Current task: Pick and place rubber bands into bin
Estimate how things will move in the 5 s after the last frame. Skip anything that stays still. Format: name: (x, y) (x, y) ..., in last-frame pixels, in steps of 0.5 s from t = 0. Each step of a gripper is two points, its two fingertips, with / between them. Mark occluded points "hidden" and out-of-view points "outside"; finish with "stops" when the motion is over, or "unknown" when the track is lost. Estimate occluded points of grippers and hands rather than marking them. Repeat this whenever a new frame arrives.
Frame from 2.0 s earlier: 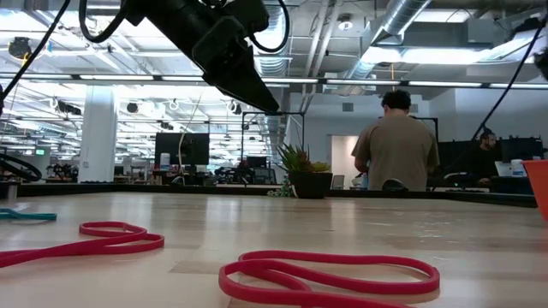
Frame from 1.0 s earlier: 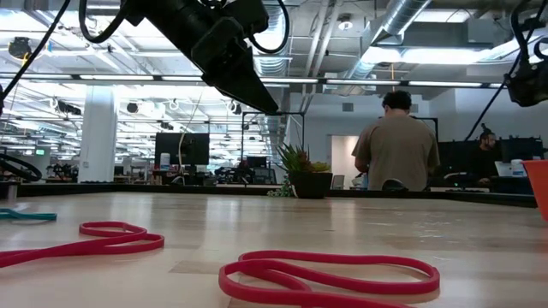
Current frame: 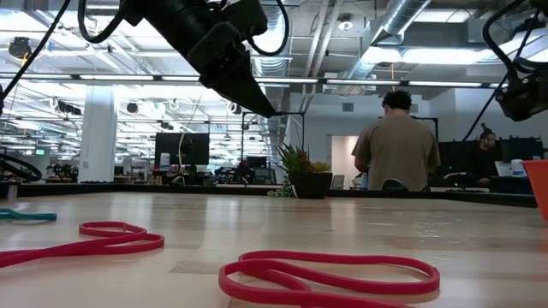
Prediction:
teal rubber band: (22, 215) (22, 215) (22, 215) (22, 215) (22, 215) (21, 214) (21, 213) (68, 192) (213, 112) (291, 71) (293, 75)
robot's left gripper: (271, 114)/(272, 113) (271, 114)/(272, 113) (265, 119)/(266, 119) (223, 108)/(223, 105) (165, 74)/(159, 60) (46, 186)/(24, 186) (28, 220)/(6, 226) (48, 212)/(47, 212) (266, 61)/(266, 61) (300, 44)/(300, 44) (303, 40)/(303, 40)
robot's right gripper: outside outside (509, 100)/(512, 110) (422, 44)/(420, 53) (389, 10)/(387, 23) (355, 16)/(356, 25) (339, 17)/(342, 24) (339, 10)/(341, 19) (329, 14)/(331, 25) (316, 50)/(317, 59) (334, 8)/(331, 23)

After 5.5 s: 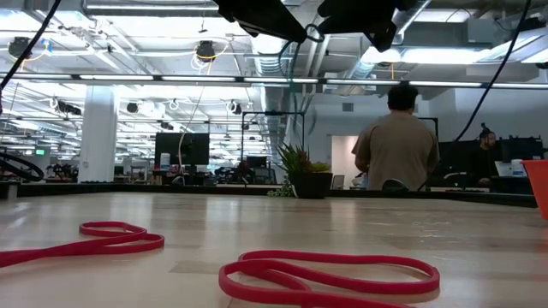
teal rubber band: (295, 79) (290, 79) (291, 78) (291, 77) (301, 65) (300, 67) (322, 96) (421, 153) hidden hidden hidden
robot's left gripper: (303, 38)/(303, 38) (297, 42)/(297, 42) (309, 29)/(309, 29) (302, 39)/(302, 39) (313, 23)/(313, 23) (312, 24)/(312, 23) (310, 29)/(310, 25) (288, 58)/(287, 53) (284, 64)/(284, 61) (285, 64)/(284, 61) (262, 85)/(259, 83)
robot's right gripper: (322, 14)/(322, 29) (324, 25)/(325, 38) (325, 23)/(325, 37) (326, 23)/(326, 37) (326, 27)/(326, 34) (325, 32)/(325, 32) (336, 49)/(336, 49) (427, 92)/(427, 92) outside outside outside

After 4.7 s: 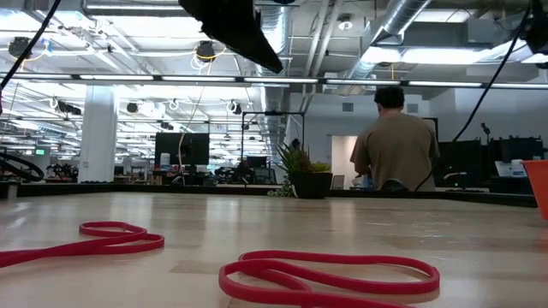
red rubber band: (84, 244) (84, 244) (84, 244) (83, 244) (83, 245) (96, 241) (167, 220) (276, 154) (325, 114) (320, 108) (315, 101)
robot's left gripper: (280, 69)/(279, 66) (243, 97)/(240, 96) (161, 41)/(160, 38) (137, 82)/(129, 72) (157, 187)/(134, 186) (139, 229)/(109, 233) (180, 201)/(179, 202) (304, 93)/(304, 93) (320, 59)/(320, 59) (314, 54)/(314, 54) (316, 44)/(316, 44)
robot's right gripper: outside outside (485, 101)/(484, 110) (419, 83)/(419, 93) (394, 57)/(391, 66) (378, 66)/(377, 73) (369, 60)/(368, 68) (358, 43)/(357, 52) outside/(340, 9) (332, 11)/(331, 23) (340, 106)/(340, 110)

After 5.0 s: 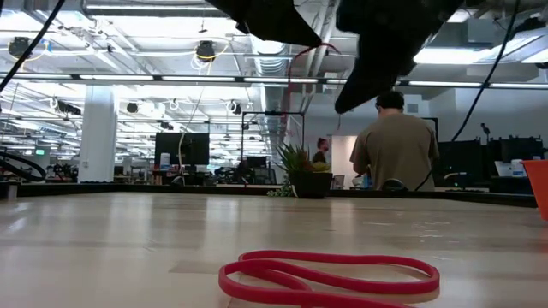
red rubber band: (315, 101) (323, 107) (329, 109) (335, 117) (341, 131) (443, 157) (534, 155) (539, 178) (539, 185) stops
robot's left gripper: (316, 44)/(316, 44) (313, 52)/(313, 52) (317, 51)/(317, 51) (317, 51)/(317, 51) (322, 56)/(324, 58) (302, 74)/(307, 80) (293, 90)/(297, 97) (288, 97)/(291, 104) (289, 97)/(293, 103) (297, 102)/(299, 106) (296, 103)/(299, 107)
robot's right gripper: (340, 106)/(340, 110) (333, 81)/(334, 87) (326, 63)/(326, 69) (327, 65)/(327, 66) (329, 68)/(329, 68) (462, 103)/(462, 103) outside outside outside outside outside

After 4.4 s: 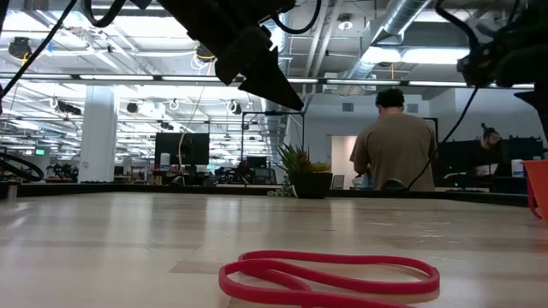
robot's left gripper: (297, 102)/(300, 106) (296, 103)/(299, 107) (296, 103)/(299, 107) (296, 103)/(299, 107) (296, 103)/(299, 107) (293, 106)/(295, 110) (287, 117)/(286, 118) (267, 66)/(246, 44) (319, 150)/(311, 138) (307, 240)/(299, 247) (283, 261)/(282, 263)
robot's right gripper: outside outside outside outside outside outside outside (480, 118)/(483, 119) (424, 120)/(428, 123) (406, 108)/(411, 114) (409, 95)/(414, 103)

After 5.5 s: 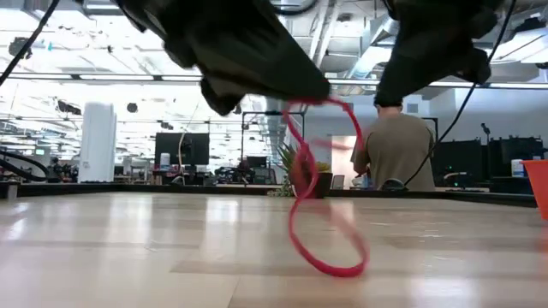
red rubber band: (325, 184) (289, 158) (302, 152) (315, 147) (341, 153) (358, 158) hidden hidden hidden hidden hidden
robot's left gripper: (331, 90)/(331, 90) (300, 87)/(300, 87) (323, 52)/(323, 52) (322, 61)/(322, 61) (312, 78)/(313, 77) (304, 87)/(309, 84) (304, 88)/(309, 84) (300, 92)/(304, 90) (282, 27)/(286, 9) outside outside
robot's right gripper: (385, 93)/(391, 101) (351, 74)/(353, 83) (329, 83)/(329, 91) (327, 122)/(327, 128) (336, 133)/(336, 134) (456, 30)/(456, 31) outside outside (528, 13)/(527, 26) outside outside

